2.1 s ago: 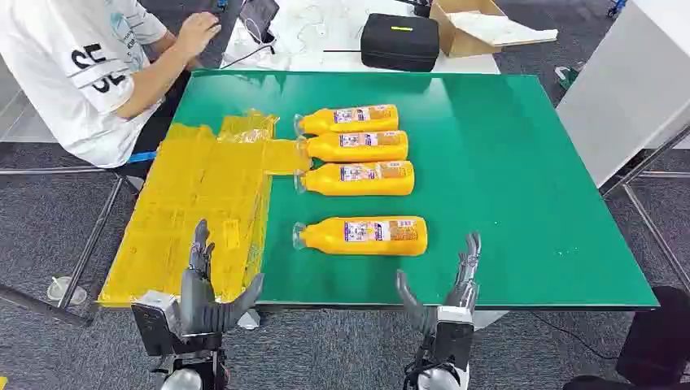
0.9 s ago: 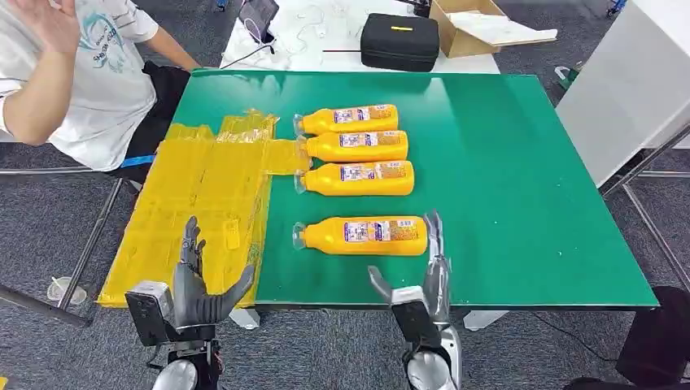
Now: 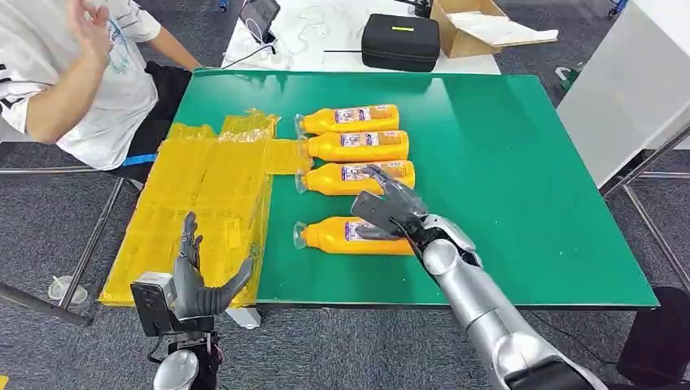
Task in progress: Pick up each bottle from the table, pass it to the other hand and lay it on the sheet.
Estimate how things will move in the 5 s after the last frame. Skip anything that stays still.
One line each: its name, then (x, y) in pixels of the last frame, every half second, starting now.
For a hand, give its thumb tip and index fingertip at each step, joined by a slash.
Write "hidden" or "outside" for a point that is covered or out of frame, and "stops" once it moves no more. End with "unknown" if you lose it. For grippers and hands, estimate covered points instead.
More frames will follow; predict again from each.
orange detergent bottle: (363, 235) (363, 235) (363, 235) (361, 235) (355, 235) (357, 213) (358, 181) (292, 229) (262, 254) (264, 257) (240, 246)
orange detergent bottle: (358, 178) (358, 178) (358, 178) (358, 178) (358, 178) (358, 178) (358, 178) (358, 178) (358, 178) (373, 201) (387, 229)
left robot hand: (253, 256)/(192, 212) (252, 254)/(193, 211) (255, 252)/(198, 211) (257, 255)/(204, 212) (258, 260)/(206, 215) (261, 261)/(213, 214) (267, 261)/(226, 210) (284, 265)/(249, 205) (291, 266)/(264, 206) (291, 266)/(275, 222) (268, 250)/(247, 212)
right robot hand: (357, 231)/(365, 167) (373, 245)/(369, 183) (395, 257)/(386, 200) (396, 261)/(389, 209) (391, 261)/(387, 215) (385, 251)/(395, 204) (373, 235)/(404, 186) (317, 280)/(338, 227) (287, 303)/(304, 250) (283, 306)/(292, 241) (295, 289)/(306, 217)
human hand on the left: (106, 9)/(88, 0) (166, 85)/(172, 96) (176, 106)/(179, 119) (175, 108)/(178, 121) (175, 108)/(178, 121) (176, 108)/(179, 121) (176, 108)/(179, 121) (176, 108)/(179, 121) (184, 80)/(195, 93) (309, 177)/(323, 193) (328, 188)/(341, 202)

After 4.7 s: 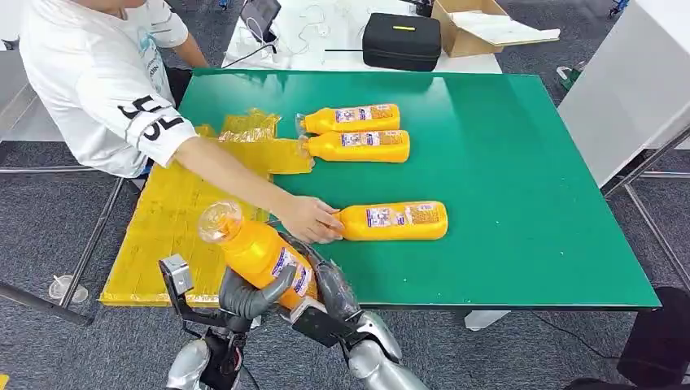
orange detergent bottle: (264, 259) (219, 235) (156, 189) (187, 193) (202, 213) (208, 229) (211, 233) (214, 236) (209, 167) (216, 128) (218, 123)
orange detergent bottle: (386, 221) (388, 236) stops
left robot hand: (292, 267)/(274, 226) (246, 236)/(224, 199) (186, 199)/(140, 162) (207, 207)/(202, 168) (219, 227)/(227, 190) (222, 242)/(235, 209) (232, 254)/(241, 206) (242, 257)/(244, 204) (195, 200)/(167, 162) (184, 210)/(125, 174) (191, 223)/(125, 181)
right robot hand: (280, 308)/(282, 234) (307, 272)/(327, 203) (357, 254)/(364, 179) (367, 242)/(367, 165) (359, 241)/(355, 165) (352, 240)/(345, 169) (322, 243)/(340, 174) (298, 250)/(338, 178) (313, 261)/(343, 191) (374, 267)/(390, 203) (402, 261)/(404, 199)
human hand on the left: (335, 210)/(345, 226) (322, 169)/(338, 180) (198, 76)/(206, 89) (139, 14)/(149, 14) outside (143, 11)/(154, 16) (147, 106)/(159, 115) (169, 198)/(166, 220) (171, 150)/(165, 170) (175, 108)/(178, 121) (245, 107)/(258, 117)

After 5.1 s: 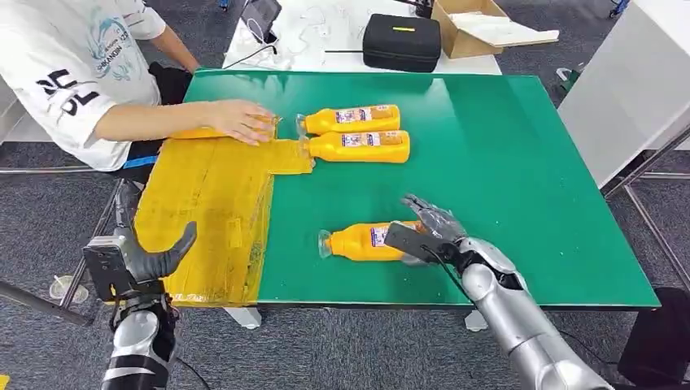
orange detergent bottle: (389, 241) (387, 234) (390, 237) (385, 228) (364, 199) (374, 190) (336, 213) (274, 227) (268, 235) (262, 238) (232, 222)
orange detergent bottle: (355, 147) (359, 145) (360, 145) (361, 145) (361, 151) (364, 182) (377, 228) stops
left robot hand: (193, 224)/(126, 181) (211, 224)/(150, 185) (218, 223)/(161, 185) (226, 227)/(172, 188) (245, 236)/(204, 192) (272, 248)/(247, 190) (286, 256)/(267, 191) (295, 251)/(277, 186) (291, 249)/(276, 202) (285, 244)/(271, 208) (257, 221)/(232, 190)
right robot hand: (405, 260)/(404, 197) (403, 256)/(399, 199) (409, 254)/(400, 212) (400, 250)/(397, 208) (379, 233)/(387, 186) (379, 228)/(405, 182) (347, 252)/(365, 205) (293, 274)/(305, 215) (283, 278)/(294, 222) (276, 282)/(293, 221) (298, 265)/(323, 197)
human hand on the left: (262, 109)/(277, 117) (314, 133)/(326, 144) (314, 133)/(323, 149) (314, 136)/(325, 152) (314, 141)/(323, 159) (315, 168)/(323, 189) (320, 219)/(330, 235) (306, 182)/(303, 207) (190, 86)/(198, 97) (122, 31)/(136, 35) (124, 32)/(136, 38)

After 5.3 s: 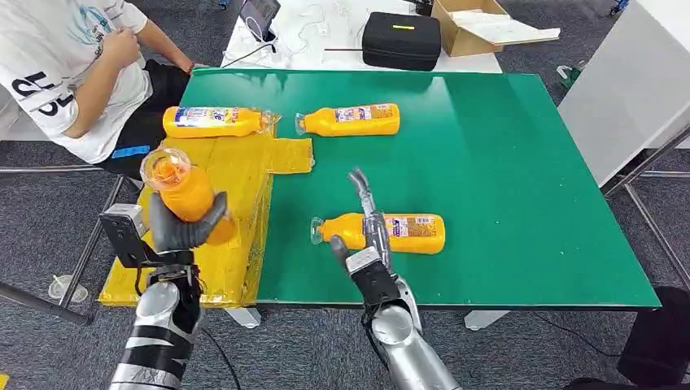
orange detergent bottle: (191, 199) (163, 177) (177, 194) (187, 213) (194, 227) (199, 226) (201, 215) (210, 166) (211, 138) stops
left robot hand: (223, 195)/(181, 170) (189, 185)/(168, 153) (198, 208)/(205, 169) (208, 227)/(217, 190) (220, 242)/(227, 202) (235, 246)/(233, 192) (230, 223)/(239, 191) (177, 185)/(119, 157) (174, 203)/(96, 176) (185, 203)/(114, 174) (197, 203)/(132, 172)
right robot hand: (335, 239)/(354, 171) (366, 231)/(367, 151) (361, 233)/(356, 148) (356, 232)/(347, 152) (351, 231)/(338, 158) (346, 230)/(332, 160) (339, 229)/(326, 163) (332, 235)/(351, 180) (378, 253)/(388, 194) (386, 254)/(385, 198) (394, 255)/(382, 203)
human hand on the left: (123, 29)/(136, 34) outside outside outside (123, 26)/(139, 28) (158, 138)/(162, 150) (176, 184)/(164, 200) (181, 137)/(186, 147) (208, 87)/(221, 100) (272, 100)/(275, 119) (335, 112)/(330, 137)

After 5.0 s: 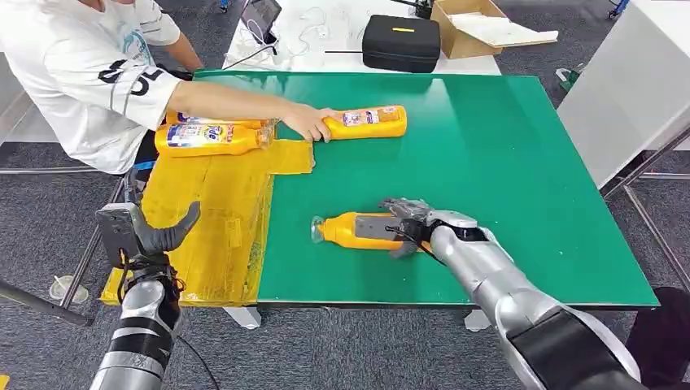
orange detergent bottle: (381, 233) (381, 233) (374, 221) (350, 221) (327, 222) (300, 223) (277, 227) (271, 231) (254, 222) (206, 191) (187, 179)
orange detergent bottle: (357, 123) (357, 123) (357, 123) (361, 168) (364, 212) (367, 239) stops
left robot hand: (197, 203)/(132, 172) (199, 203)/(136, 170) (202, 206)/(139, 173) (237, 225)/(188, 185) (273, 244)/(236, 196) (297, 253)/(274, 196) (296, 249)/(284, 187) (290, 246)/(280, 193) (276, 226)/(260, 187) (235, 188)/(196, 164) (216, 183)/(181, 164)
right robot hand: (394, 255)/(382, 203) (395, 255)/(383, 204) (388, 247)/(386, 201) (362, 253)/(366, 204) (335, 258)/(347, 206) (311, 266)/(324, 209) (293, 273)/(303, 214) (284, 274)/(295, 218) (281, 270)/(299, 210) (301, 253)/(324, 185) (321, 236)/(346, 162)
human hand on the left: (335, 112)/(330, 137) (336, 112)/(330, 137) (339, 113)/(330, 137) (326, 116)/(323, 139) (313, 120)/(317, 141) (305, 122)/(313, 142) outside outside (156, 44)/(168, 47) (172, 55)/(185, 63) (169, 54)/(182, 62)

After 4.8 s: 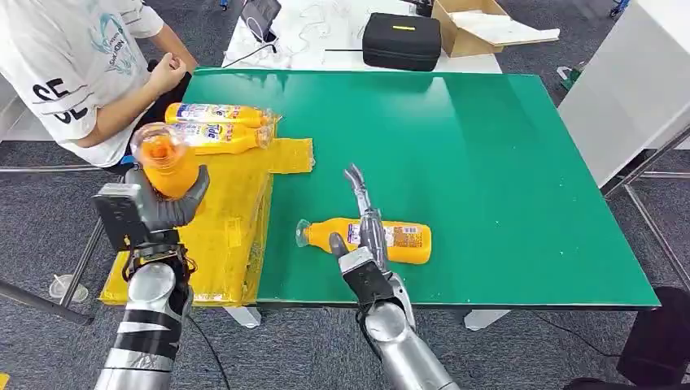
orange detergent bottle: (170, 168) (211, 195) (216, 214) (209, 218) (213, 225) stops
orange detergent bottle: (367, 239) (367, 239) (367, 239) (367, 239) (367, 239) (367, 239) (367, 239) (367, 237) (367, 236) (364, 228) (354, 207)
left robot hand: (205, 167)/(146, 157) (232, 207)/(234, 173) (236, 228)/(251, 195) (230, 233)/(243, 200) (242, 247)/(242, 194) (238, 230)/(228, 186) (208, 205)/(175, 173) (174, 205)/(106, 179) (170, 204)/(97, 180) (187, 209)/(124, 177) (223, 224)/(179, 185)
right robot hand: (334, 236)/(348, 169) (300, 235)/(344, 150) (279, 235)/(332, 147) (272, 247)/(314, 154) (269, 250)/(309, 160) (281, 243)/(310, 169) (314, 236)/(328, 184) (353, 256)/(362, 200) (374, 259)/(367, 205) (374, 252)/(369, 207) (361, 238)/(368, 193)
human hand on the left: (170, 54)/(183, 61) (168, 55)/(181, 62) (166, 55)/(179, 62) (165, 55)/(178, 62) (168, 55)/(180, 63) (170, 57)/(182, 65) (164, 54)/(178, 61) (150, 48)/(166, 53) (159, 99)/(169, 109) (179, 200)/(170, 216) (175, 195)/(167, 212)

